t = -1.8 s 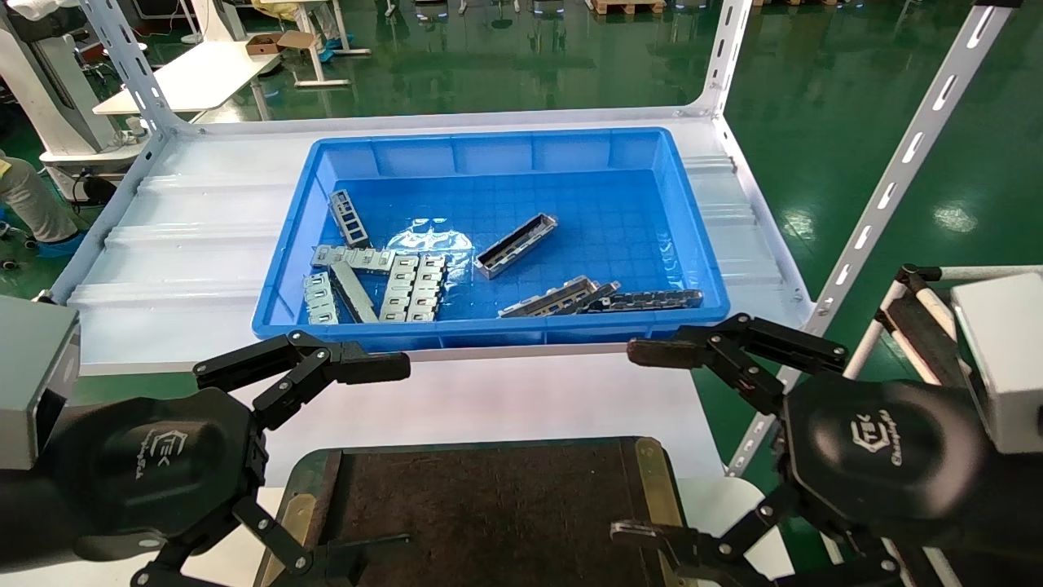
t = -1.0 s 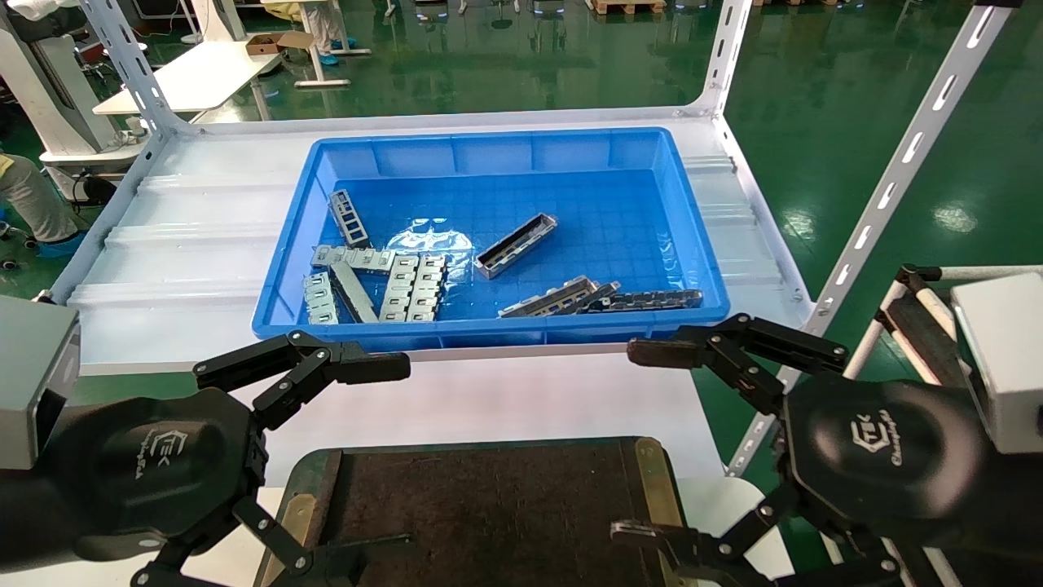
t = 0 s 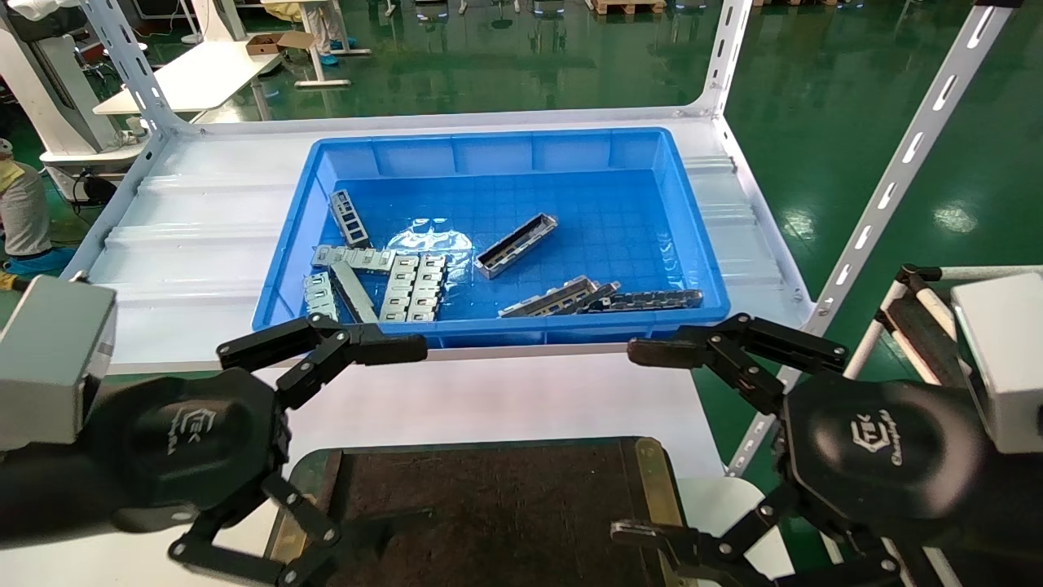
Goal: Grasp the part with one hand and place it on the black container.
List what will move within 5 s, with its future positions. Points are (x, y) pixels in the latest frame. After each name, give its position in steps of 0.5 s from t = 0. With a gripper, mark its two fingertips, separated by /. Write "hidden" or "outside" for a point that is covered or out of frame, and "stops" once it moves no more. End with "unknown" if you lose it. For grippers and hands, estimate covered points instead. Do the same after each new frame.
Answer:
slotted metal bracket: (517, 245) (517, 245) (517, 245) (517, 245) (517, 245) (517, 245) (517, 245) (514, 241) (501, 225) (497, 187) (582, 178)
robot's left gripper: (421, 486)/(413, 356) (478, 373)/(455, 282) (516, 270)/(482, 211) (528, 243)/(489, 199) (521, 261)/(481, 221) (526, 276)/(486, 238) (526, 275)/(491, 243) (522, 269)/(502, 251) (505, 250)/(500, 245) (494, 200)/(491, 197) (549, 199)/(547, 195)
robot's right gripper: (681, 516)/(682, 375) (681, 516)/(682, 375) (681, 516)/(682, 375) (681, 516)/(682, 375) (681, 516)/(682, 375) (680, 515)/(682, 375) (671, 502)/(674, 383) (657, 470)/(660, 404) (652, 444)/(653, 426) stops

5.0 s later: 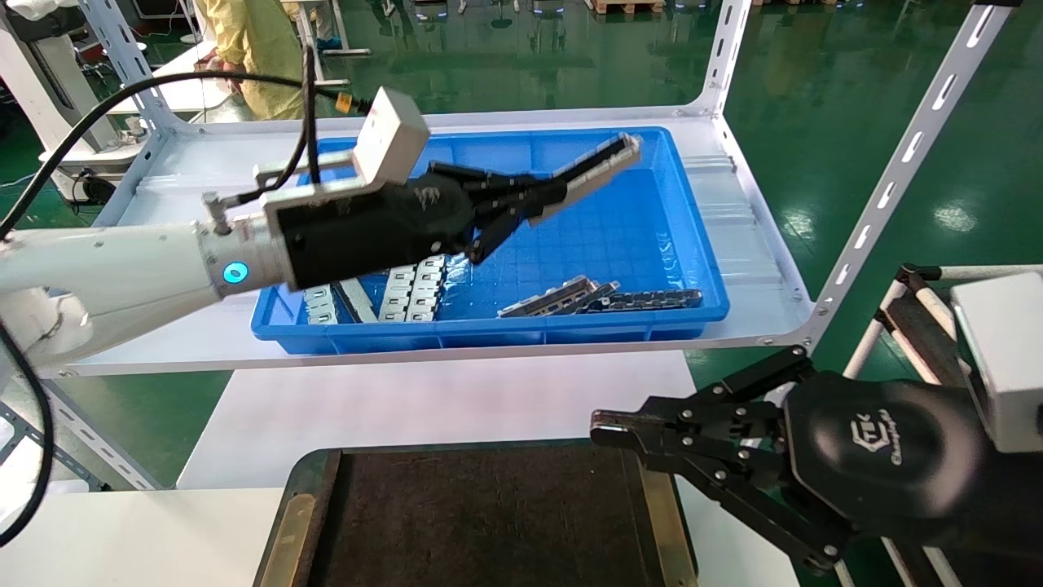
slotted metal bracket: (582, 178) (627, 342) (636, 541) (612, 520) (585, 499) (563, 486) (551, 487) (544, 493) stops
robot's left gripper: (549, 199)/(547, 195) (574, 350)/(573, 346) (602, 540)/(600, 536) (596, 548)/(593, 546) (584, 510)/(581, 509) (562, 497)/(559, 497) (547, 496)/(544, 496) (540, 506)/(538, 506) (542, 508)/(536, 508) (571, 495)/(550, 495) (596, 499)/(553, 490)
robot's right gripper: (652, 438)/(653, 432) (652, 438)/(653, 432) (652, 438)/(653, 432) (652, 438)/(653, 432) (652, 438)/(653, 432) (652, 438)/(653, 432) (652, 438)/(653, 432) (652, 438)/(653, 432) (652, 442)/(653, 428) (655, 463)/(658, 410) (669, 497)/(671, 386)

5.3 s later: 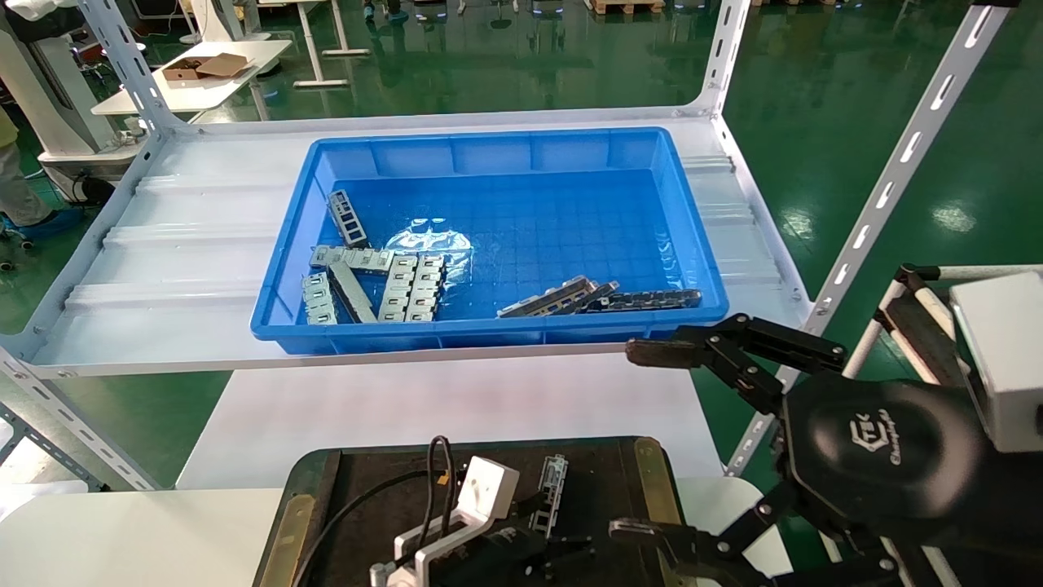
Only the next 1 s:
robot's left gripper: (592, 525)/(542, 501) (547, 583)/(503, 533) outside/(500, 571)

